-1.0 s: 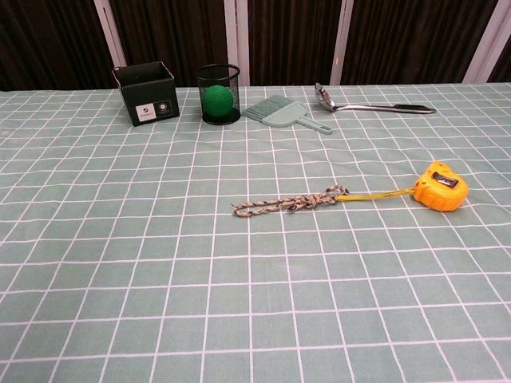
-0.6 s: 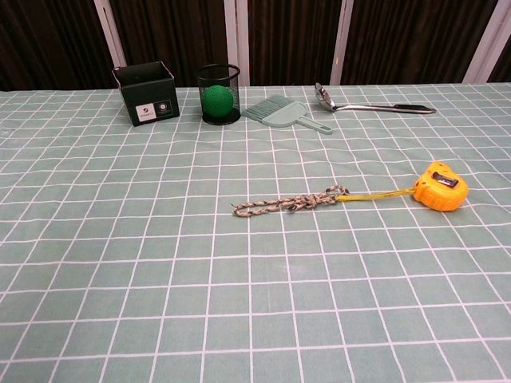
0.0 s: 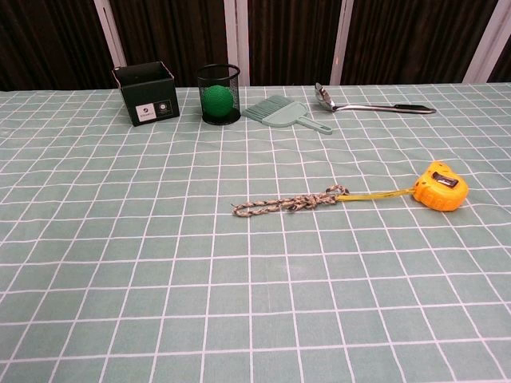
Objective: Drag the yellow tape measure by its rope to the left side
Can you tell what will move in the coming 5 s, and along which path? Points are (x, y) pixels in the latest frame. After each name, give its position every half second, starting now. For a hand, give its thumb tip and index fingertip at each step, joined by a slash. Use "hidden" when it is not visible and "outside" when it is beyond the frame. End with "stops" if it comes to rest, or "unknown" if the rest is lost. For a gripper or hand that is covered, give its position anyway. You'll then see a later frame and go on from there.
yellow tape measure: (438, 187) (438, 187) (438, 187) (438, 187) (438, 187) (438, 187) (438, 187) (438, 187) (428, 187) (371, 188) (272, 188)
braided patterned rope: (294, 202) (294, 202) (294, 202) (294, 202) (294, 202) (294, 202) (294, 202) (295, 203) (284, 190) (226, 166) (138, 153)
five-fingered robot hand: outside outside (64, 148)/(88, 118) (161, 166)/(179, 149) (211, 200)/(225, 186) (231, 218)/(241, 206) (238, 215)/(243, 209) (236, 215)/(239, 210) (219, 192)/(221, 188) (159, 155)/(161, 150) (105, 135)/(108, 129)

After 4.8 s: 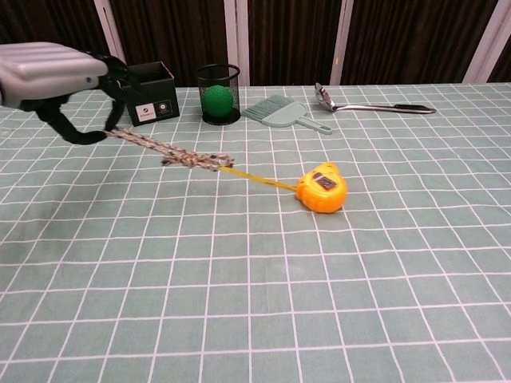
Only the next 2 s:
yellow tape measure: (320, 188) (200, 188) (89, 188) (80, 189) (80, 189)
braided patterned rope: (176, 153) (81, 153) hidden (2, 191) (2, 191)

